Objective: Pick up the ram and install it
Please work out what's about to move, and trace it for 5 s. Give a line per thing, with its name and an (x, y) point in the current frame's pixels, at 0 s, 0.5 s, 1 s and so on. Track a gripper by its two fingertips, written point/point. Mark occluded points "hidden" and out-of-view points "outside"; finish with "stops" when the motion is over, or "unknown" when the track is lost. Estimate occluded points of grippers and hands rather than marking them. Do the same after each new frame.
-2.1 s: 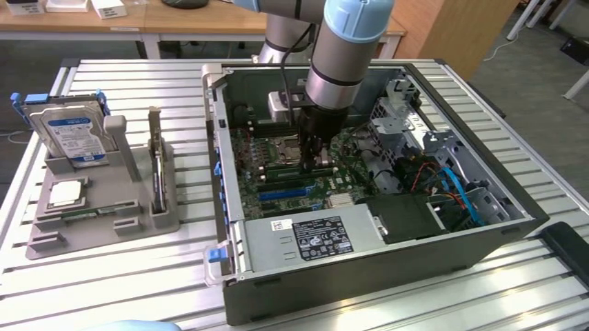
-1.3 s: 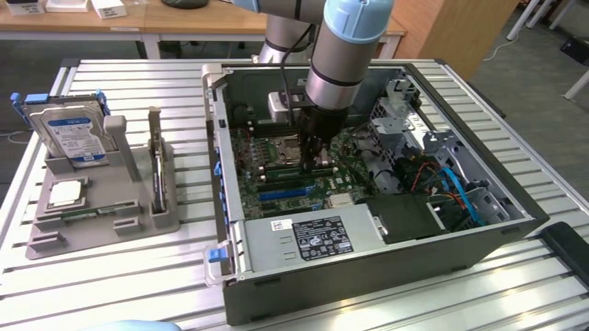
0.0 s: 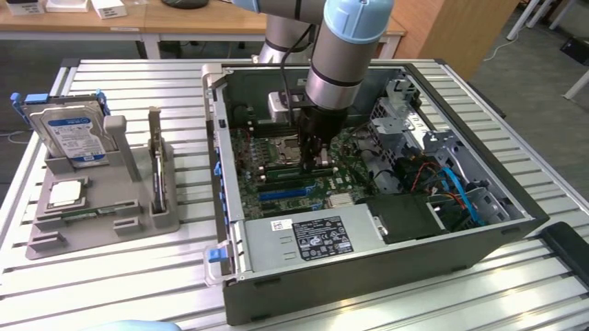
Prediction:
gripper: (303, 170)/(303, 172) (303, 170)/(303, 171) (302, 168)/(304, 174) (301, 165)/(305, 177) (301, 165)/(305, 176) (302, 162)/(306, 174) (303, 159)/(307, 170) (304, 155)/(308, 166) (305, 150)/(309, 162) (306, 145)/(310, 157) (307, 141)/(311, 153)

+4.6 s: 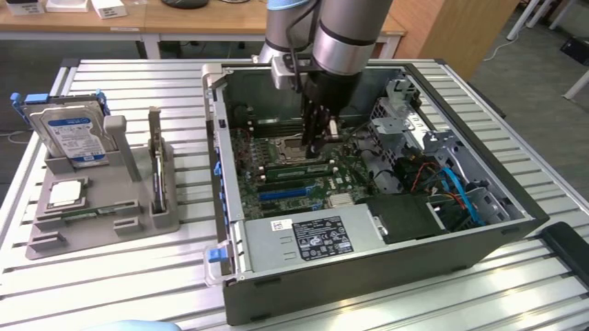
gripper: (306, 144)/(310, 156) (307, 140)/(311, 152) (308, 137)/(312, 148) (308, 137)/(312, 148) (308, 137)/(312, 148) (308, 137)/(312, 148) (310, 142)/(310, 143) (310, 142)/(310, 142) (315, 142)/(315, 142) (327, 141)/(327, 141) (339, 140)/(339, 140)

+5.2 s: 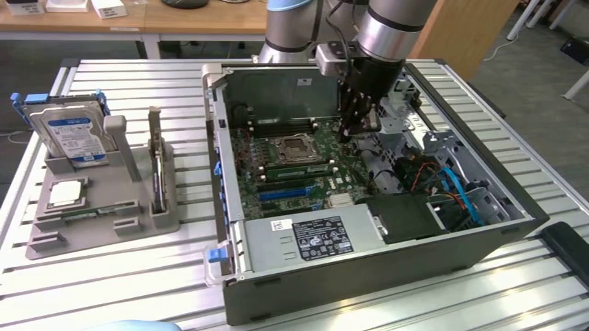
gripper: (341, 140)/(341, 140) (341, 140)/(341, 141) (340, 144)/(340, 144) (339, 148)/(339, 148) (338, 151)/(338, 151) (337, 154)/(337, 155) (335, 156)/(335, 156) (333, 157)/(333, 157) (333, 159)/(333, 160) stops

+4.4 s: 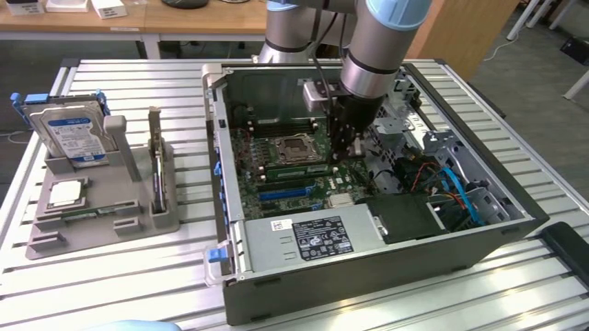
gripper: (332, 162)/(332, 162) (332, 163)/(332, 163) (331, 164)/(331, 164) (331, 165)/(331, 165) (331, 166)/(331, 166) (331, 165)/(331, 166) (331, 163)/(331, 163) (327, 163)/(327, 163) (320, 161)/(320, 161) (312, 160)/(312, 160) (303, 159)/(303, 159)

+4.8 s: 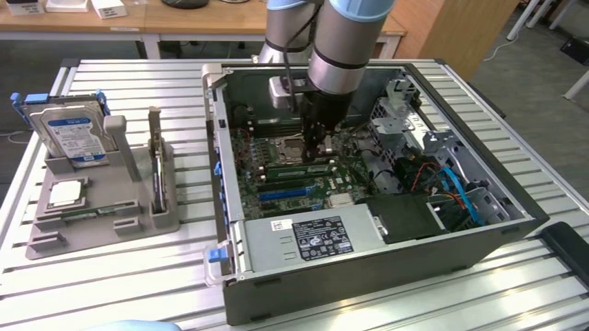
gripper: (307, 159)/(307, 159) (298, 158)/(298, 158) (291, 158)/(291, 159) (288, 159)/(288, 159) (287, 160)/(287, 160) (285, 161)/(285, 161) (284, 162)/(284, 162) (284, 164)/(284, 164) stops

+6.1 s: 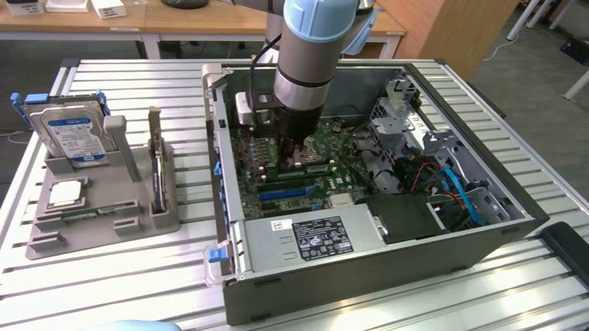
gripper: (282, 170)/(282, 170) (282, 170)/(282, 170) (282, 170)/(282, 170) (283, 169)/(283, 169) (284, 165)/(284, 165) (287, 161)/(287, 161) (290, 157)/(291, 157) (293, 152)/(293, 153) (295, 148)/(295, 148) stops

